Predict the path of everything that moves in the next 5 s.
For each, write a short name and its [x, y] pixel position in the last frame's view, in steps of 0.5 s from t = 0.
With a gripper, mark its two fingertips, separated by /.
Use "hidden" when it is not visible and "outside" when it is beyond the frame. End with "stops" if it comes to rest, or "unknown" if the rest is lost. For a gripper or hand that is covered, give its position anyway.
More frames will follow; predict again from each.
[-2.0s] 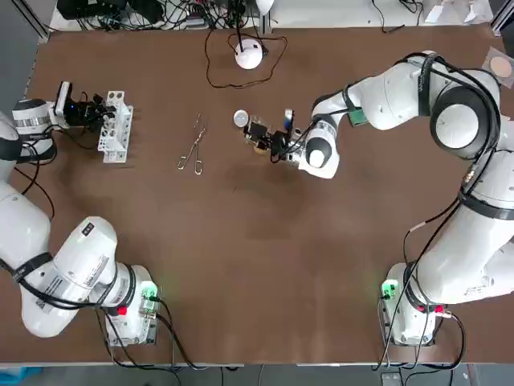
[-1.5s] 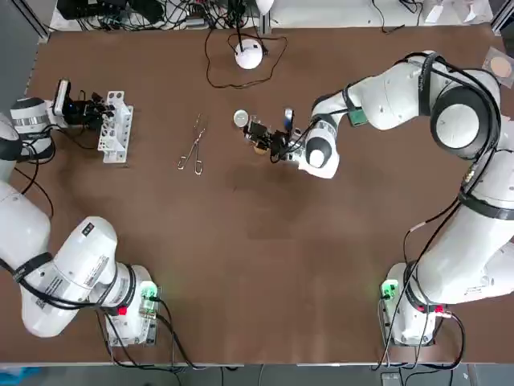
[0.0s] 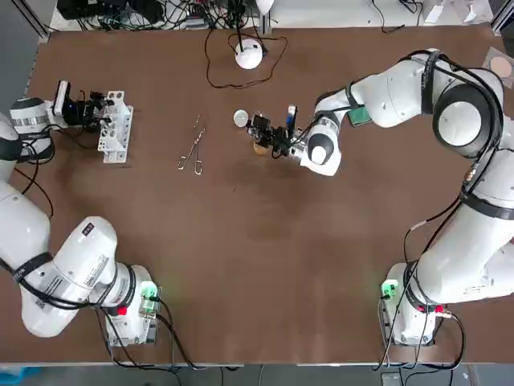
left gripper: [113, 102]/[110, 121] [98, 91]/[93, 116] [86, 77]/[79, 105] [83, 48]/[73, 75] [94, 23]/[84, 47] [109, 10]/[100, 32] [120, 2]/[110, 21] outside outside outside outside
right gripper: [247, 121]/[249, 134] [247, 120]/[250, 134] [248, 118]/[250, 134] [248, 117]/[251, 133] [248, 114]/[252, 132] [249, 110]/[253, 129] [250, 107]/[254, 127] [249, 108]/[253, 128] [248, 110]/[252, 129] [248, 110]/[252, 129] [251, 106]/[254, 125]

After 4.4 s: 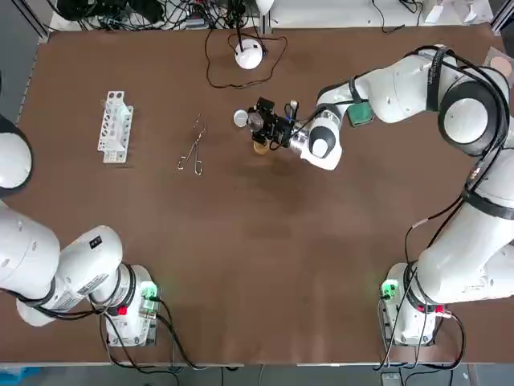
clear glass beaker: [255, 121] [257, 118] [261, 109] [276, 96] [292, 91] [312, 106] [331, 121] [354, 130] [377, 131] [389, 133] [393, 134]
right gripper: [248, 110]/[252, 129] [250, 108]/[253, 127] [254, 98]/[256, 117] [267, 89]/[270, 103] [284, 93]/[285, 100] [303, 109]/[305, 111] [322, 124]/[324, 123] [346, 135]/[347, 129] [369, 139]/[371, 128] [381, 144]/[383, 128] [385, 146]/[386, 129]

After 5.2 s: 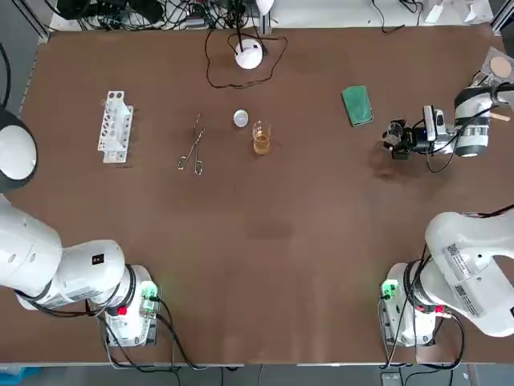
clear glass beaker: [393, 134] [390, 140] [389, 144] [388, 147] stops
right gripper: [385, 146]/[386, 129] [383, 149]/[383, 133] [382, 153]/[381, 137] [382, 155]/[380, 139] [382, 156]/[379, 140] [382, 157]/[380, 141] [383, 158]/[381, 142] [383, 158]/[381, 141] [383, 161]/[380, 141] [384, 163]/[379, 140] [384, 165]/[378, 140]

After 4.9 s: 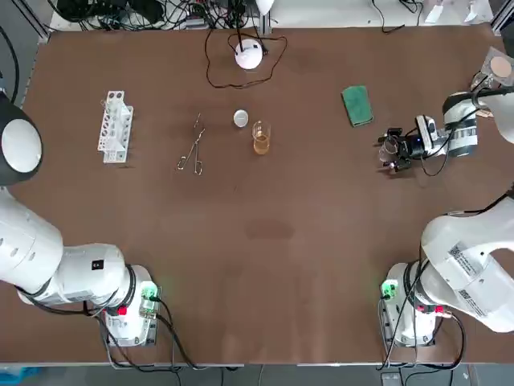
right gripper: [384, 165]/[378, 140] [385, 164]/[379, 139] [386, 163]/[379, 138] [390, 157]/[382, 131] [399, 136]/[390, 113] [409, 115]/[398, 95] [406, 89]/[400, 75] [406, 67]/[401, 59] [414, 64]/[404, 61] [424, 54]/[408, 52] [435, 42]/[412, 40]

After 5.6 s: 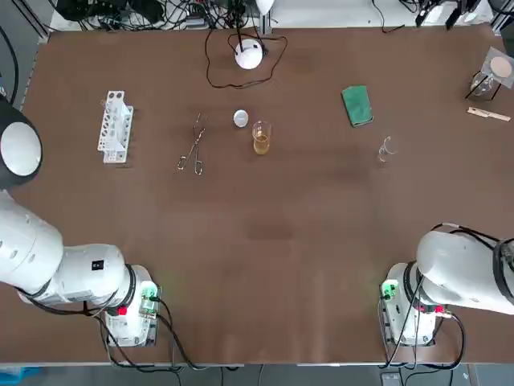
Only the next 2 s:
right gripper: [448, 28]/[418, 25] [462, 7]/[429, 5] [459, 4]/[426, 3] [454, 5]/[421, 3] [453, 6]/[421, 4]

